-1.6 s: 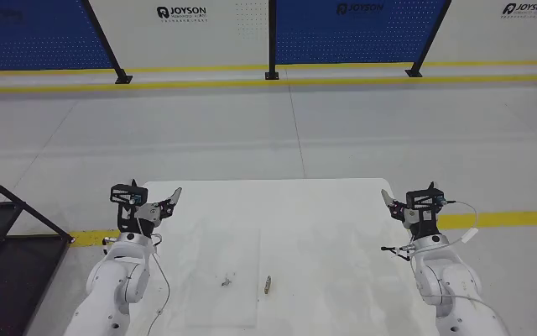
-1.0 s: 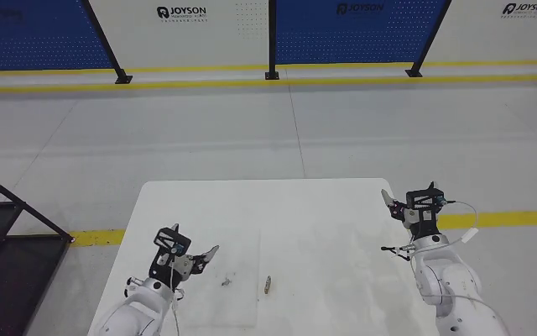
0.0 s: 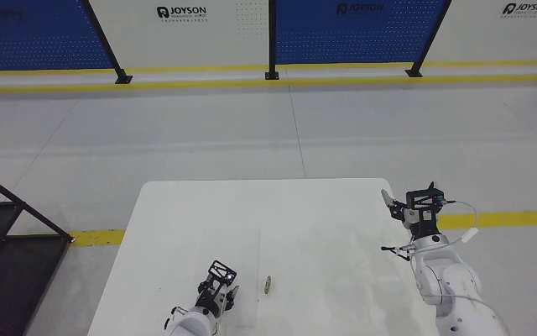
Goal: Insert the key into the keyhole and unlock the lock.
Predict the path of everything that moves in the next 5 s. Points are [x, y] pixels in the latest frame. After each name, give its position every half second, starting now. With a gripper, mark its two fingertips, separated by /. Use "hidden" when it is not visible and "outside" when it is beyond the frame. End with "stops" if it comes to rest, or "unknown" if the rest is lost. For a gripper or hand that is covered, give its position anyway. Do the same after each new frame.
small silver key: hidden hidden hidden hidden [223, 277] [208, 267] stops
robot's left gripper: [211, 271]/[241, 291] [220, 273]/[238, 285] [226, 277]/[232, 281] [228, 278]/[228, 278] [226, 264]/[227, 264] [203, 265]/[204, 265] stops
robot's right gripper: [380, 192]/[434, 186] [380, 192]/[434, 186] [380, 192]/[434, 186] [380, 192]/[434, 186] [380, 192]/[434, 186] [371, 203]/[424, 193] [309, 274]/[346, 243] [304, 278]/[340, 246] [256, 304]/[286, 263] [257, 302]/[287, 264] [258, 293]/[281, 265]

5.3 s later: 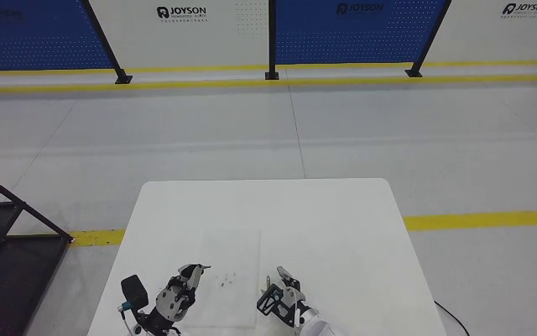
small silver key: [204, 267] [204, 267] [204, 267] [204, 267] [204, 267] [207, 267] [223, 268] [237, 262] [244, 259] [250, 259] [251, 259]
brass padlock: [268, 285] [269, 284] [271, 283] [269, 281] [275, 279] [278, 273] [277, 265] [272, 259] stops
robot's left gripper: [201, 265]/[201, 265] [201, 265]/[201, 265] [201, 265]/[201, 265] [201, 265]/[201, 265] [201, 265]/[201, 265] [201, 265]/[201, 265] [211, 271]/[211, 271] [228, 258]/[228, 258] [234, 254]/[234, 255] [241, 255]/[241, 256] [242, 255]/[242, 256]
robot's right gripper: [261, 292]/[283, 266] [261, 290]/[277, 271] [261, 286]/[271, 274] [264, 276]/[265, 275] [268, 274]/[269, 273] [271, 277]/[273, 276] [279, 261]/[280, 259] [269, 253]/[269, 252] stops

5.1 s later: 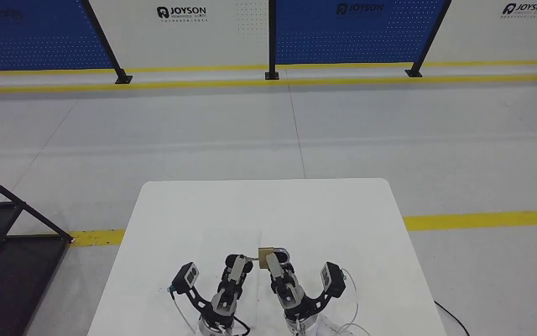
small silver key: [251, 259] [253, 260] [253, 260] [253, 260] [240, 249] [241, 246] [245, 244] [246, 242] [247, 243] [248, 243] [253, 241]
brass padlock: [273, 258] [271, 255] [271, 255] [275, 255] [285, 248] [288, 240] [286, 237] stops
robot's left gripper: [242, 255]/[242, 256] [245, 256]/[245, 257] [243, 254]/[243, 255] [244, 255]/[244, 255] [243, 253]/[243, 254] [220, 241]/[220, 242] [234, 244]/[234, 245] [233, 239]/[233, 240] [230, 239]/[229, 239] [241, 239]/[240, 240] [246, 236]/[246, 236]
robot's right gripper: [268, 253]/[268, 251] [267, 250]/[267, 249] [267, 250]/[267, 249] [271, 248]/[271, 247] [273, 245]/[273, 244] [291, 230]/[291, 229] [284, 229]/[284, 228] [278, 235]/[278, 234] [277, 236]/[278, 235] [278, 231]/[278, 230] [276, 230]/[276, 229]

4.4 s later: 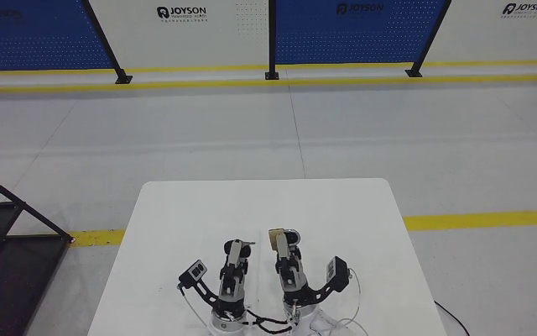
small silver key: [248, 244] [252, 241] [257, 239] [259, 238] [261, 236] [261, 235] stops
robot's left gripper: [237, 240]/[237, 240] [245, 236]/[245, 236] [249, 234]/[249, 234] [249, 234]/[249, 234] [252, 233]/[252, 233] [252, 231]/[251, 231] [248, 229]/[248, 229] [249, 228]/[249, 228] stops

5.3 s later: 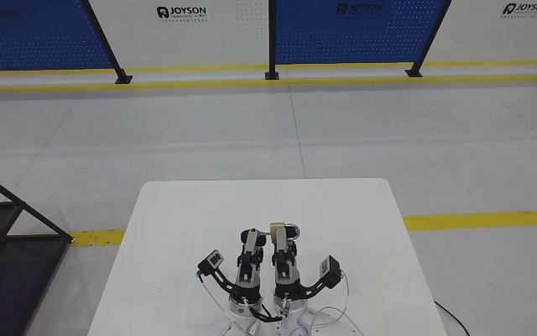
small silver key: [263, 234] [241, 236] [220, 242] [200, 255] [196, 256] [184, 261] stops
brass padlock: [284, 233] [278, 238] [272, 245] [264, 258] [252, 270] [242, 284] [240, 287] stops
robot's left gripper: [254, 229]/[253, 229] [251, 228]/[251, 228] [193, 236]/[193, 236] [189, 248]/[189, 248] [198, 246]/[198, 246] [178, 254]/[178, 254] stops
robot's right gripper: [279, 226]/[280, 225] [278, 227]/[278, 227] [271, 235]/[272, 234] [255, 252]/[257, 251] [247, 260]/[249, 258] [234, 283]/[235, 282] [227, 297]/[240, 279] [228, 295]/[242, 275] [235, 297]/[248, 277] [236, 296]/[246, 280] [235, 293]/[243, 282]

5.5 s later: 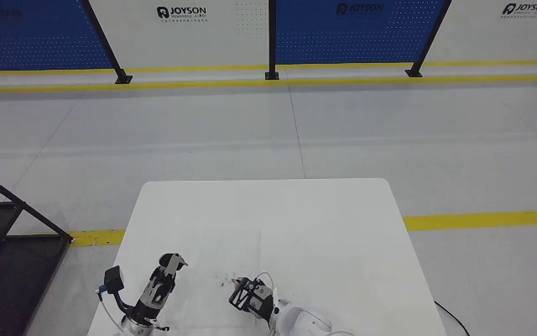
small silver key: [182, 262] [203, 261] [218, 265] [226, 260] [228, 254] [229, 250] [231, 244] [239, 242] [243, 237] [246, 235] [240, 236]
brass padlock: [238, 285] [252, 275] [254, 276] [258, 265] [259, 256] [260, 250] [265, 241] stops
robot's left gripper: [178, 254]/[178, 254] [197, 253]/[197, 253] [217, 256]/[217, 256] [219, 250]/[218, 251] [219, 244]/[218, 244] [215, 237]/[215, 238] [220, 238]/[219, 238] [228, 236]/[228, 236] [232, 231]/[232, 231] [235, 230]/[234, 230] [229, 232]/[229, 232]
robot's right gripper: [236, 284]/[236, 283] [249, 271]/[250, 270] [250, 278]/[250, 277] [259, 266]/[259, 264] [253, 255]/[253, 254] [261, 241]/[261, 240] stops

